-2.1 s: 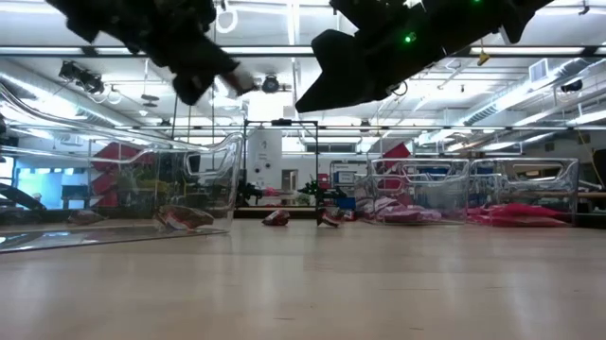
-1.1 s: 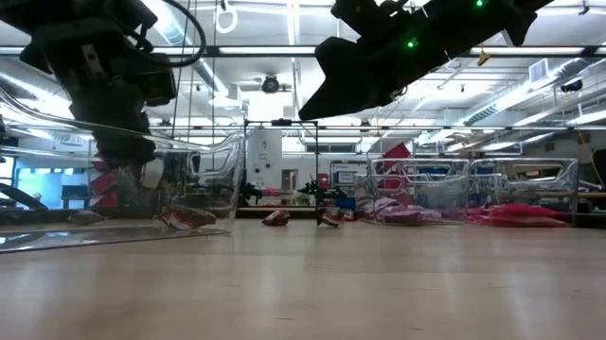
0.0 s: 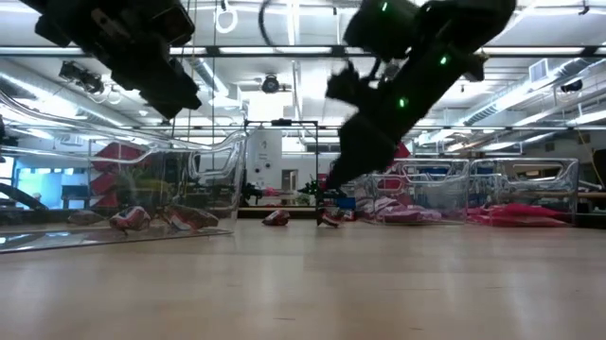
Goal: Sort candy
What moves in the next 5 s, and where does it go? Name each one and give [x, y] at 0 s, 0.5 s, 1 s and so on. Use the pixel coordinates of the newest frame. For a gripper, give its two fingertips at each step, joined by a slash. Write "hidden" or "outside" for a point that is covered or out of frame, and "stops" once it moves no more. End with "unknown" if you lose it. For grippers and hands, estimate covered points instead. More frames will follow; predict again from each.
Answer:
red wrapped candy bar: [330, 219] [330, 219] [330, 219] [330, 219] [330, 219] [329, 219] [329, 217] [327, 212] [319, 185] [311, 158] [298, 115]
robot's left gripper: [197, 105]/[196, 104] [201, 90]/[201, 90] [202, 89]/[202, 88] [208, 103]/[208, 103] [208, 102]/[208, 102] [207, 102]/[207, 102] [207, 103]/[207, 102] [207, 103]/[207, 102] [207, 103]/[207, 102] [210, 99]/[210, 98] [234, 76]/[227, 71]
robot's right gripper: [324, 188]/[331, 180] [345, 210]/[344, 201] [314, 166]/[315, 161] [324, 174]/[322, 171] [335, 207]/[333, 206] [333, 206]/[333, 206] [329, 205]/[330, 204] [327, 204]/[328, 204] [331, 212]/[332, 211] [328, 200]/[328, 200] [307, 112]/[307, 112]

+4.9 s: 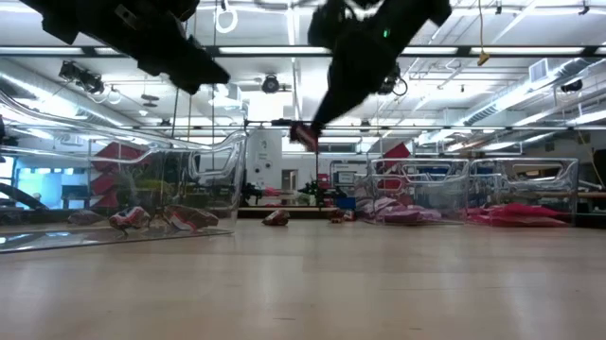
red wrapped candy bar: [304, 136] [309, 201] [307, 224] [306, 224] [304, 223] [312, 141] [298, 63] [295, 46] [293, 35] [277, 31] [235, 54]
robot's left gripper: [227, 79]/[223, 76] [270, 86]/[265, 80] [278, 89]/[271, 82] [278, 87]/[272, 80] [279, 87]/[273, 80] [279, 82]/[273, 75] [280, 61]/[271, 63] [298, 39]/[288, 43] [302, 47]/[294, 51] [295, 44]/[291, 46] [213, 62]/[208, 61]
robot's right gripper: [313, 130]/[313, 130] [299, 83]/[299, 83] [329, 119]/[328, 121] [309, 213]/[322, 217] [314, 234]/[319, 233] [327, 153]/[327, 153] [314, 77]/[314, 77] [305, 51]/[305, 51] [307, 52]/[307, 52] [311, 46]/[311, 57] [360, 21]/[359, 38]

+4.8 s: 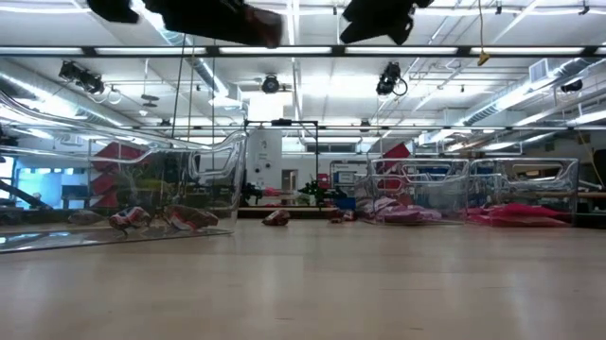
red wrapped candy bar: [262, 26] [194, 96] [138, 163] [147, 182] [155, 200] [162, 214] stops
red wrapped candy bar: [86, 217] [86, 217] [86, 217] [86, 217] [86, 217] [86, 217] [86, 217] [92, 215] [122, 202] [152, 189] [189, 138]
robot's left gripper: [266, 40]/[261, 40] [118, 109]/[113, 107] [124, 168]/[123, 168] [127, 181]/[116, 180] [138, 130]/[138, 129] [113, 144]/[116, 144] [78, 190]/[94, 190] [78, 220]/[95, 218] [75, 227]/[91, 225] [112, 213]/[121, 211] [203, 134]/[206, 130]
robot's right gripper: [345, 21]/[343, 39] [360, 37]/[359, 52] [359, 53]/[357, 66] [360, 54]/[358, 67] [374, 68]/[371, 78] [378, 73]/[376, 81] [386, 79]/[383, 86] stops

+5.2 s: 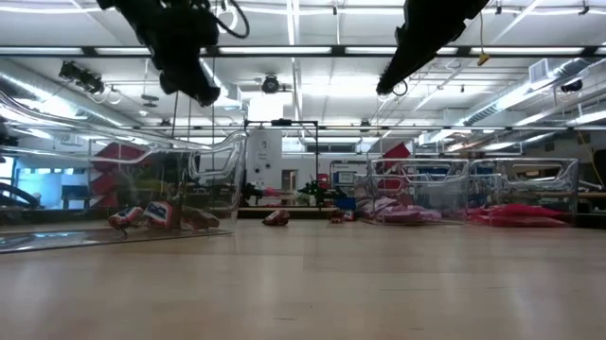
red wrapped candy bar: [207, 95] [151, 88] [107, 182] [117, 212] [114, 216] stops
red wrapped candy bar: [276, 218] [276, 218] [276, 218] [276, 218] [276, 218] [276, 218] [276, 218] [276, 218] [276, 218] [269, 218] [277, 194]
robot's left gripper: [210, 105]/[211, 101] [155, 100]/[146, 94] [117, 176]/[104, 175] [121, 215]/[108, 217] [145, 186]/[120, 185] [218, 104]/[217, 103] [267, 140]/[267, 140] [285, 194]/[285, 195] [286, 209]/[287, 214] [284, 215]/[284, 216] [289, 196]/[289, 196]
robot's right gripper: [388, 82]/[385, 88] [388, 82]/[385, 87] [388, 82]/[385, 87] [386, 88]/[383, 93] [386, 88]/[383, 94] [381, 96]/[379, 97] [371, 155]/[372, 153] [376, 126]/[377, 129] [382, 121]/[382, 124] [383, 122]/[383, 125] [385, 126]/[385, 128]

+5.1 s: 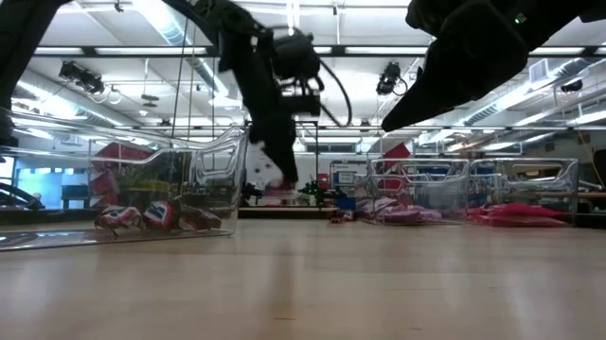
red wrapped candy bar: [279, 188] [230, 110] [132, 127] [82, 185] [80, 203] [78, 221] stops
robot's left gripper: [294, 182]/[294, 182] [254, 103]/[254, 103] [147, 121]/[147, 121] [89, 198]/[89, 198] [105, 189]/[99, 187] [241, 100]/[240, 95] [297, 157]/[298, 156] [319, 197]/[319, 198] [320, 202]/[322, 207] [320, 187]/[321, 189] [309, 157]/[309, 156]
robot's right gripper: [386, 127]/[386, 129] [387, 128]/[387, 131] [387, 129]/[388, 131] [389, 131]/[389, 133] [388, 130]/[388, 132] [386, 108]/[385, 111] [415, 93]/[414, 95] [416, 95]/[416, 97] [415, 96]/[415, 98] [408, 95]/[410, 97] [359, 85]/[365, 90]

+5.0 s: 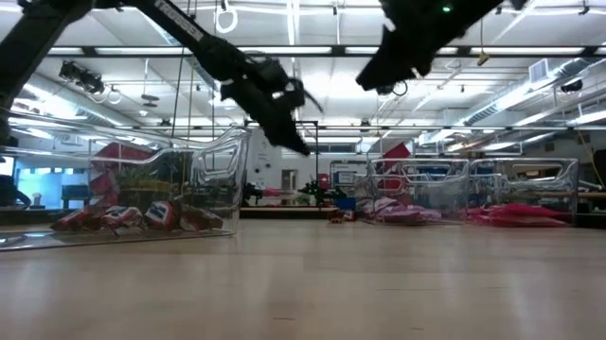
robot's left gripper: [309, 157]/[309, 156] [303, 98]/[303, 98] [276, 90]/[276, 90] [258, 110]/[258, 110] [254, 112]/[254, 112] [254, 113]/[254, 113] [254, 114]/[254, 114] [254, 116]/[254, 116] [253, 121]/[253, 121] stops
robot's right gripper: [359, 85]/[365, 90] [334, 94]/[337, 95] [327, 146]/[328, 146] [336, 193]/[336, 190] [339, 211]/[340, 207] [341, 213]/[342, 212] [320, 178]/[320, 178] [316, 176]/[320, 176] [325, 207]/[329, 204] [333, 217]/[335, 215] [319, 175]/[319, 175]

